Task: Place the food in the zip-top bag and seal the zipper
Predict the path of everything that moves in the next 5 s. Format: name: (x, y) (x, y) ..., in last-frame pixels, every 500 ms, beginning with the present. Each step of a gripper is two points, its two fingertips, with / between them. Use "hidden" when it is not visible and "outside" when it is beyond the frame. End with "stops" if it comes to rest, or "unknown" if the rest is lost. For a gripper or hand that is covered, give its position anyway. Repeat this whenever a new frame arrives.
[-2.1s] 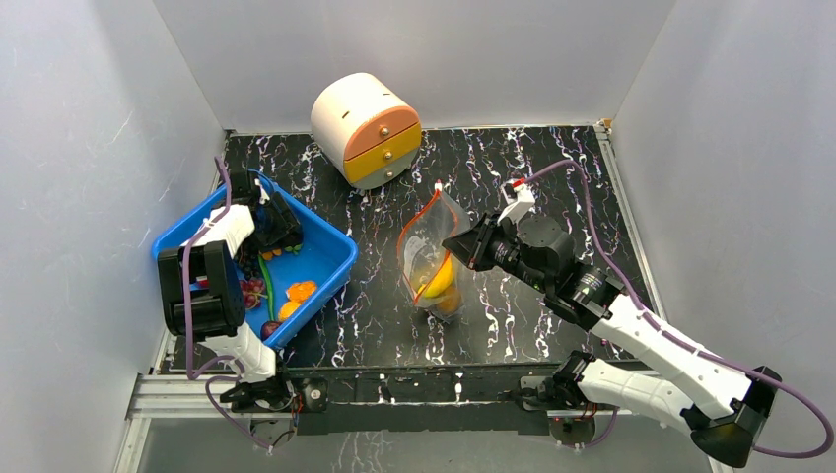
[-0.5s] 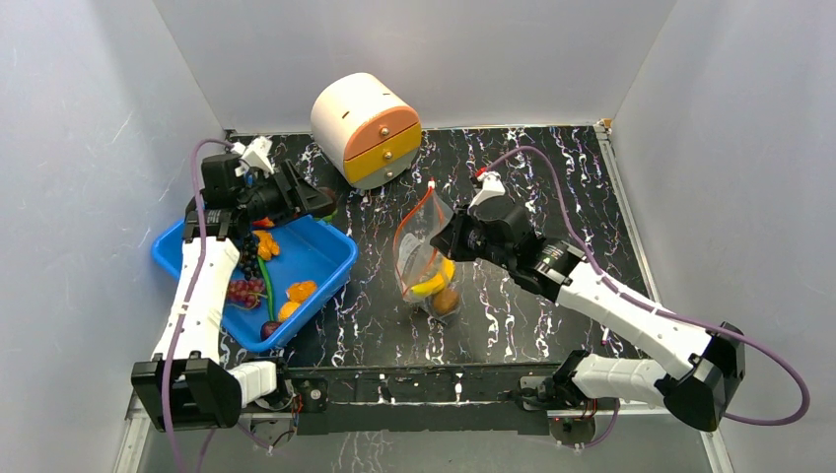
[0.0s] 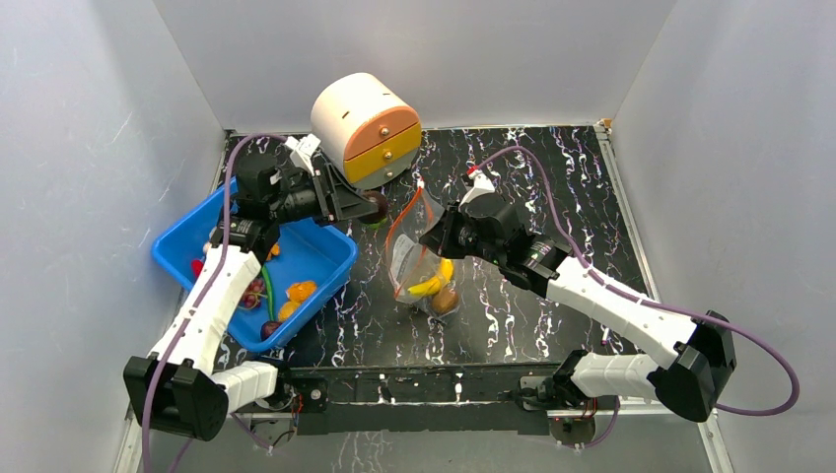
clear zip-top bag with orange zipper: (422, 253) (419, 255) (415, 258) (415, 254) (415, 256) (414, 257) (430, 255) (432, 256) (448, 257) stops
dark round fruit with green top: (372, 208) (398, 220) (399, 242) (403, 248) (437, 273) (421, 283) (448, 271) (446, 276) (462, 277) stops
yellow banana: (435, 280) (434, 280) (433, 282) (427, 278) (420, 287) (414, 295) (434, 290) (430, 295) (445, 297) stops
round brown fruit: (445, 301) (445, 299) (447, 299) (442, 291) (438, 299) (418, 306) (441, 305) (434, 307) (448, 311) stops
robot's left gripper: (366, 211)/(376, 208) (396, 225)/(401, 223) (394, 247)/(407, 244) (393, 246)/(407, 242) (387, 229)/(407, 226) (356, 215)/(381, 211) (301, 216)/(324, 210) (270, 226)/(284, 220) (259, 243)/(275, 233) (263, 259)/(285, 247) (266, 260)/(282, 252)
robot's right gripper: (421, 240)/(421, 240) (417, 236)/(417, 236) (414, 233)/(414, 233) (413, 227)/(413, 227) (418, 235)/(418, 235) (429, 232)/(429, 232) (438, 233)/(438, 233) (448, 238)/(448, 238) (459, 240)/(459, 240) stops

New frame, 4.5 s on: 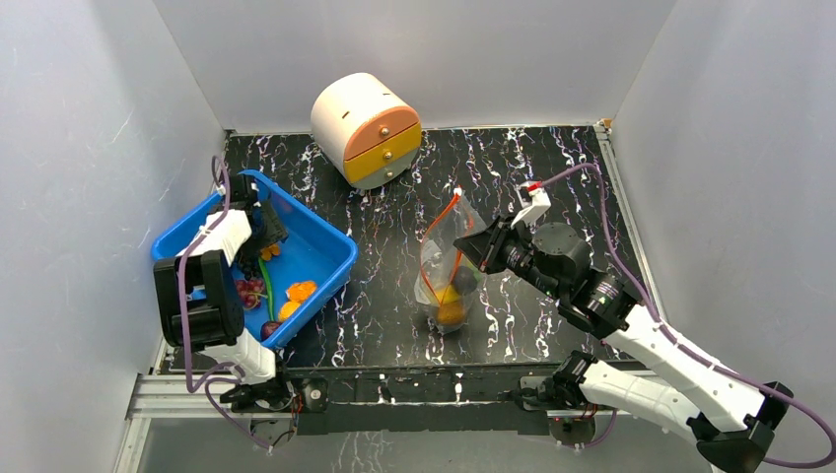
clear zip-top bag with orange zipper: (449, 261) (452, 260) (453, 259) (453, 260) (452, 263) (452, 264) (446, 264) (442, 264) (439, 264) (436, 264) (433, 264)
dark round fruit with green top: (465, 280) (467, 279) (467, 278) (467, 279) (467, 282) (467, 282) (463, 282) (455, 278) (450, 276) (446, 276) (443, 277)
knobbly orange food piece: (268, 246) (270, 247) (270, 248) (270, 246) (268, 228) (276, 195) (335, 185) (394, 206) (415, 227) (418, 244) (420, 260)
robot's left gripper: (263, 253)/(281, 243) (264, 262)/(286, 250) (269, 259)/(281, 252) (273, 260)/(283, 253) (269, 243)/(279, 236) (287, 213)/(296, 207) (353, 210)/(360, 208) (406, 239)/(411, 239) (418, 261)/(424, 261) (416, 268)/(424, 268) (416, 261)/(430, 261)
robot's right gripper: (456, 241)/(456, 241) (459, 240)/(459, 240) (462, 239)/(462, 239) (461, 240)/(461, 240) (462, 245)/(462, 245) (457, 247)/(457, 247) (448, 244)/(448, 244) (439, 241)/(439, 241) (433, 236)/(433, 236) stops

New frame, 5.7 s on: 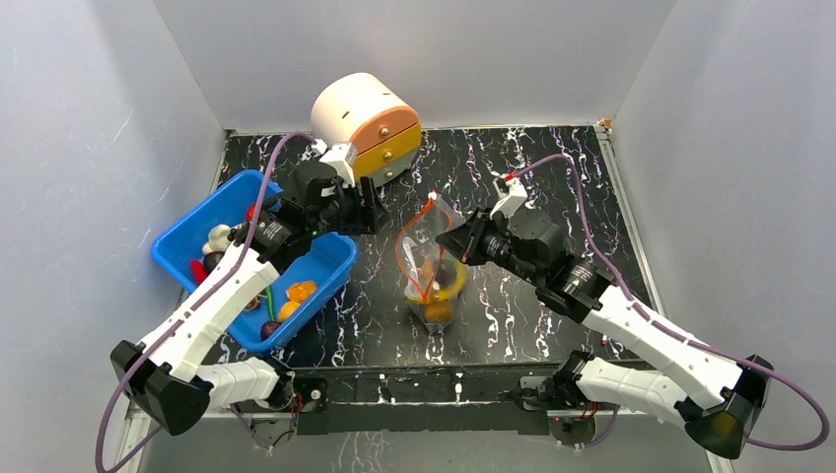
clear zip-top bag with orange zipper: (431, 261) (435, 262) (441, 265) (439, 267) (438, 267) (443, 268) stops
dark purple plum: (217, 263) (217, 263) hidden hidden hidden hidden hidden hidden hidden (300, 195) (361, 212)
yellow banana: (440, 291) (443, 292) (452, 296) (450, 297) (450, 297) (453, 298) stops
robot's left gripper: (370, 216)/(389, 216) (283, 208)/(304, 200) (245, 233)/(270, 225) (229, 242)/(255, 233) (208, 253)/(233, 238) (208, 263)/(231, 247) (216, 267)/(237, 252) (225, 257)/(243, 244) (237, 232)/(254, 219) (303, 201)/(319, 194) (379, 230)/(388, 230)
robot's right gripper: (438, 238)/(438, 238) (445, 239)/(445, 239) (449, 243)/(449, 243) (446, 243)/(446, 243) (448, 244)/(448, 244) (450, 245)/(450, 245) (452, 245)/(452, 245) (452, 245)/(452, 245) (455, 244)/(455, 244) (456, 243)/(456, 243) (446, 243)/(446, 243)

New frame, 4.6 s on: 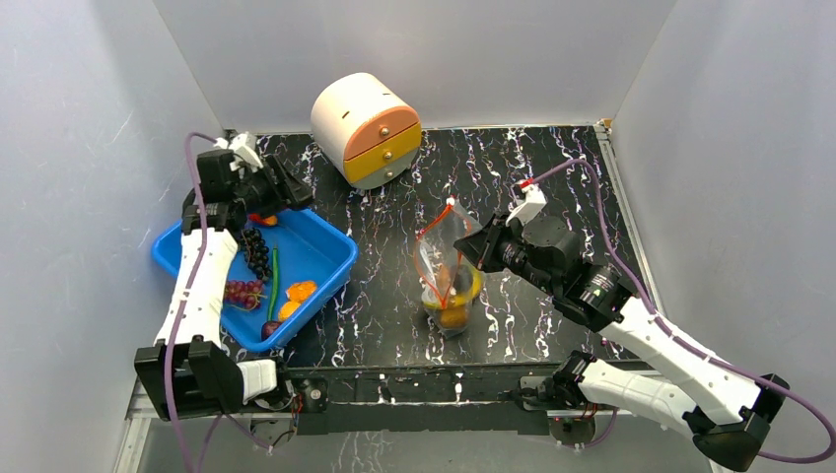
dark purple plum: (300, 195) (374, 220) (411, 243) (424, 252) (425, 255) (423, 257) (424, 261) (429, 262) (440, 263) stops
robot's left gripper: (294, 200)/(311, 193) (375, 227)/(384, 227) (414, 245)/(420, 248) (419, 255)/(429, 258) (420, 258)/(432, 262) (419, 255)/(432, 259) (415, 252)/(433, 257) (397, 217)/(420, 222) (305, 197)/(330, 195) (233, 214)/(255, 206) (225, 243)/(251, 230)
robot's right gripper: (456, 243)/(456, 243) (447, 244)/(447, 244) (442, 243)/(442, 243) (441, 244)/(441, 244) (440, 246)/(440, 246) (440, 245)/(440, 245) (440, 246)/(440, 246) (443, 243)/(443, 243) (452, 240)/(452, 240) stops

